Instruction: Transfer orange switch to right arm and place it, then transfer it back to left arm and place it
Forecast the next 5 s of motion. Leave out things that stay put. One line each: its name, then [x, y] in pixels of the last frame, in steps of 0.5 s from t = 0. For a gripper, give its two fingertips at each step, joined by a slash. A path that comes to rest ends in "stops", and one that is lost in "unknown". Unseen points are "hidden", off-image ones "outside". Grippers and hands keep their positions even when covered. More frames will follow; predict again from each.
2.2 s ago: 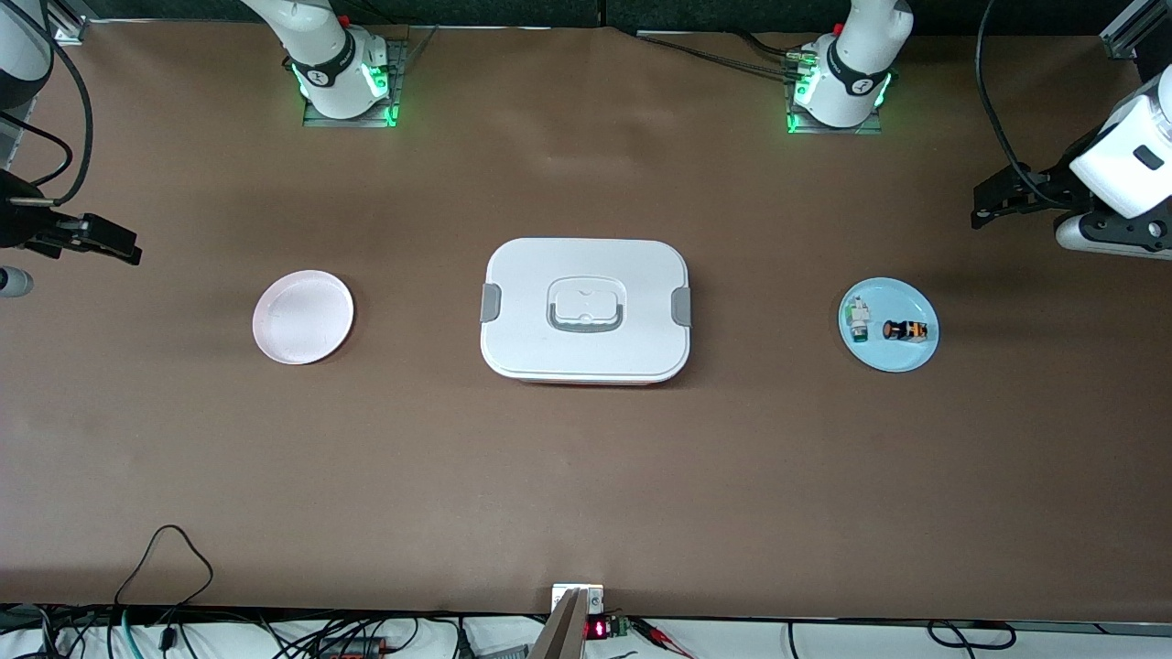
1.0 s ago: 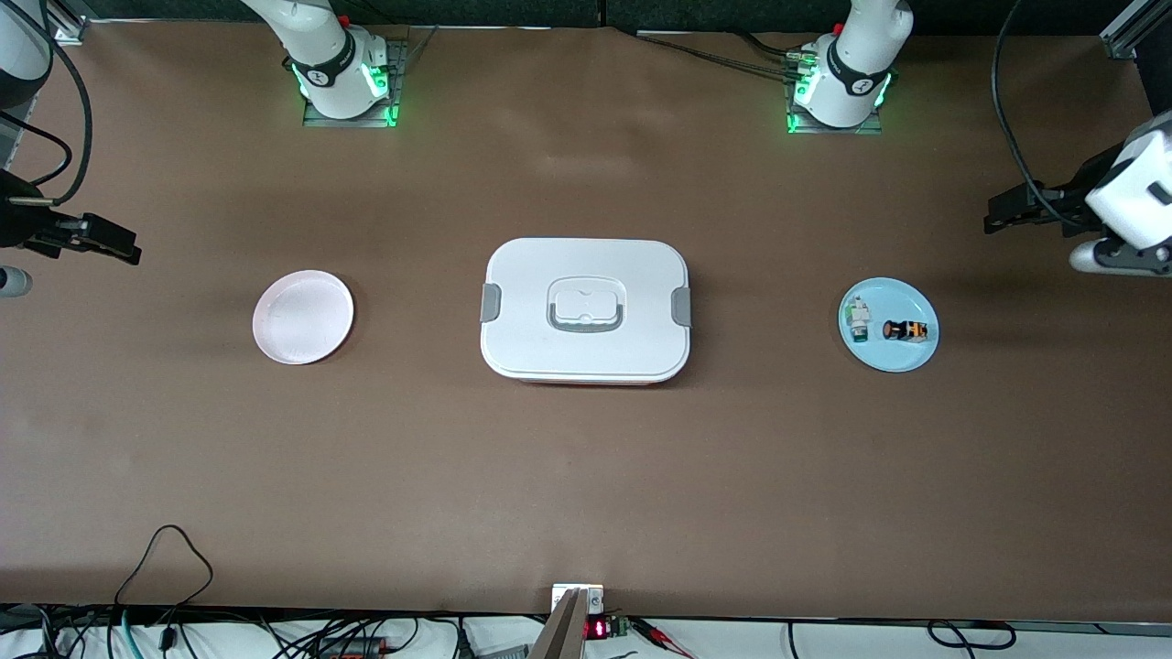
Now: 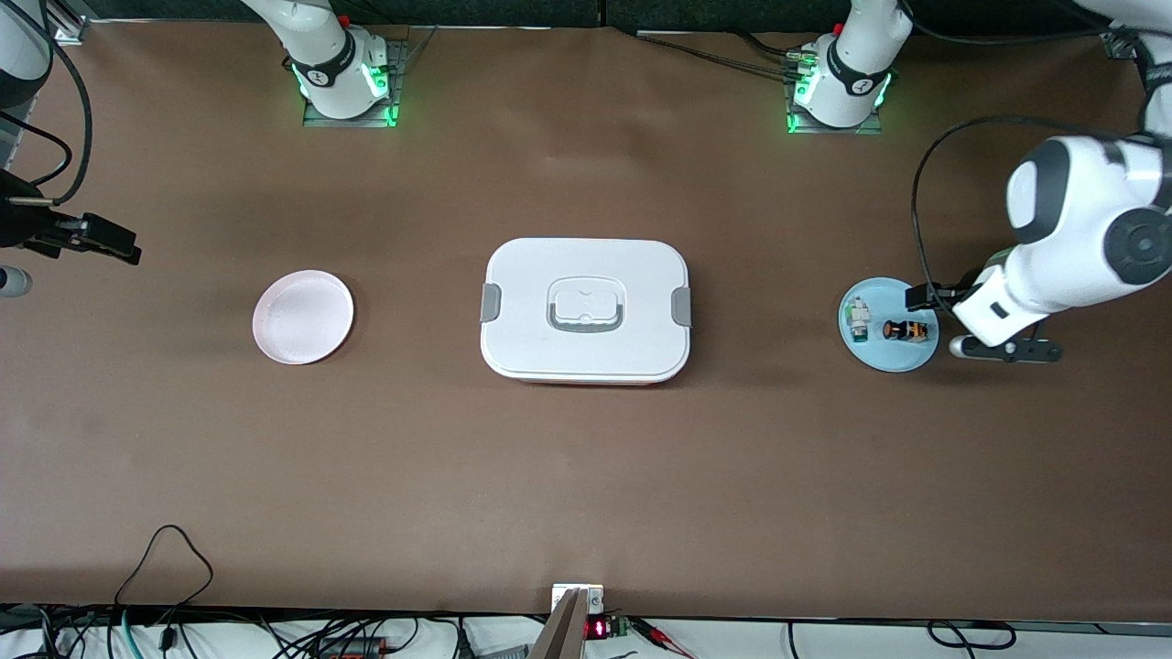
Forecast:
orange and black switch: [905, 331] [905, 331] [905, 331] [905, 331] [905, 331] [904, 331] [890, 316] [839, 264] [758, 186] [688, 162] [619, 138]
robot's left gripper: [909, 307]/[966, 310] [913, 332]/[962, 334] [900, 330]/[948, 332] [885, 327]/[931, 328] [881, 324]/[924, 324] [884, 325]/[917, 325] [883, 315]/[918, 316] [816, 255]/[852, 245] [741, 185]/[774, 160] [656, 127]/[688, 83] [582, 147]/[609, 95]
robot's right gripper: [61, 251]/[134, 257] [63, 251]/[136, 257] [74, 252]/[144, 258] [75, 252]/[144, 258] [76, 252]/[145, 258] [76, 252]/[145, 258] [76, 253]/[146, 258] [95, 245]/[161, 249] [147, 240]/[202, 240] [239, 239]/[271, 231] [319, 239]/[328, 221]

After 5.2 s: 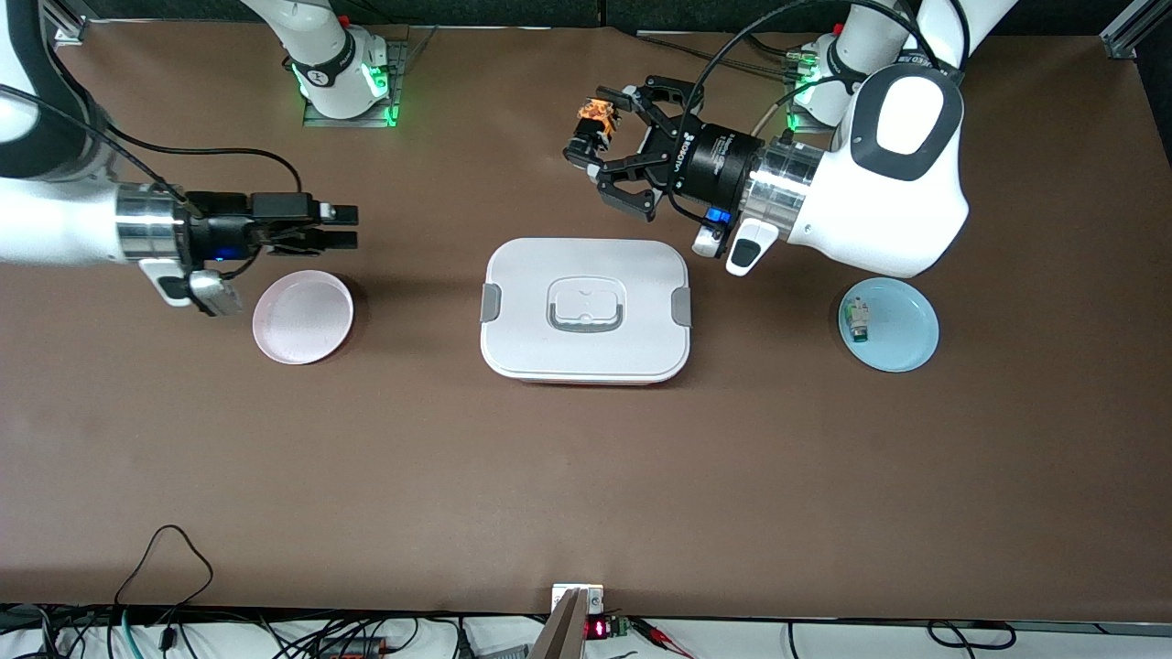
robot's right gripper: [358, 239]/[359, 216] [413, 207]/[398, 175] [474, 175]/[460, 134] [538, 168]/[525, 129] [569, 164]/[559, 128] [578, 155]/[571, 116] [580, 153]/[569, 117] [586, 156]/[574, 122] [592, 156]/[585, 133] stops

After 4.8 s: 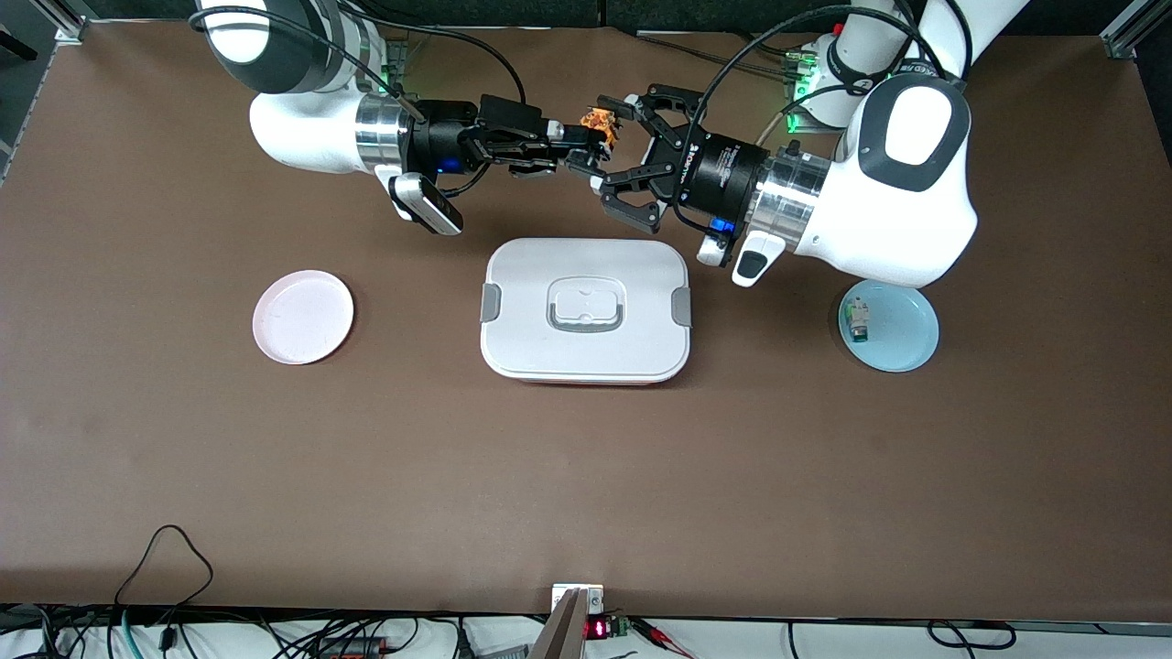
orange and black switch: [592, 135] [592, 135] [590, 139] [588, 142] [585, 146] [574, 161] [556, 181] [512, 213] [442, 249] [371, 268] hidden
robot's left gripper: [573, 161]/[598, 105] [573, 161]/[598, 105] [573, 164]/[598, 106] [575, 180]/[607, 104] [575, 180]/[607, 104] [588, 190]/[619, 113] [618, 154]/[663, 99] [728, 130]/[790, 123] [829, 176]/[896, 174] [862, 200]/[934, 194] [912, 212]/[981, 203]
robot's right gripper: [594, 151]/[590, 137] [594, 151]/[590, 137] [594, 152]/[590, 138] [593, 151]/[590, 136] [587, 159]/[584, 143] [575, 171]/[574, 154] [555, 189]/[558, 172] [512, 221]/[520, 204] [436, 258]/[450, 241] [354, 276]/[367, 260] [296, 281]/[308, 263]

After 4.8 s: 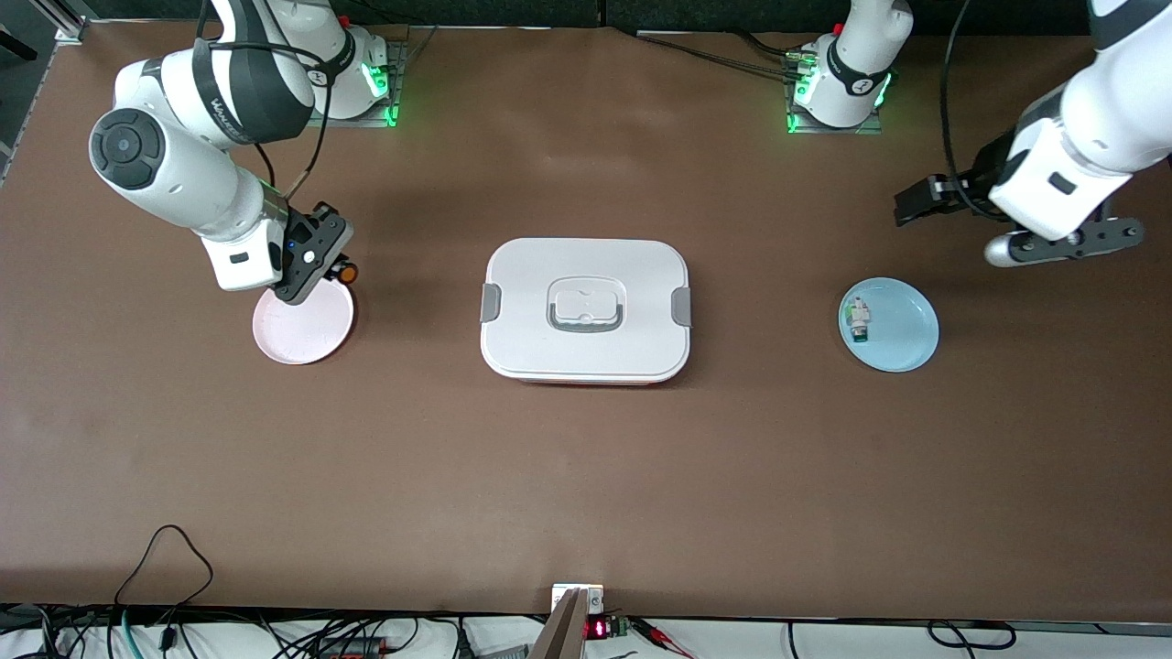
orange and black switch: [339, 271] hidden hidden hidden hidden hidden hidden [297, 309] stops
robot's left gripper: [899, 218]/[968, 209] [912, 209]/[981, 200] [909, 209]/[979, 202] [917, 211]/[985, 203] [916, 210]/[985, 203] [926, 213]/[998, 207] stops
robot's right gripper: [325, 277]/[338, 260] [272, 286]/[282, 268] [276, 307]/[285, 289] [277, 316]/[284, 300] [293, 320]/[300, 304] [287, 320]/[293, 304] [278, 325]/[294, 297] [252, 322]/[290, 284] [235, 311]/[286, 281] [216, 265]/[278, 255] [115, 249]/[184, 251]

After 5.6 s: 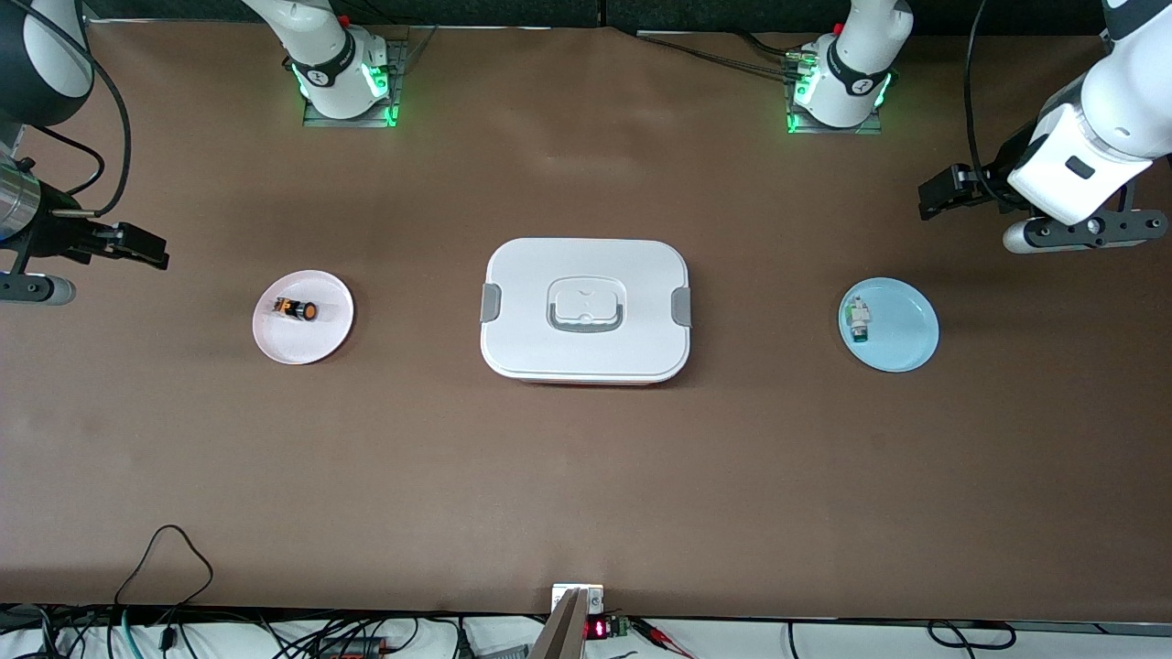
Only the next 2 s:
robot's right gripper: [92, 257]/[162, 262] [94, 245]/[162, 252] [74, 240]/[144, 248] [57, 239]/[129, 247] [55, 238]/[127, 245]

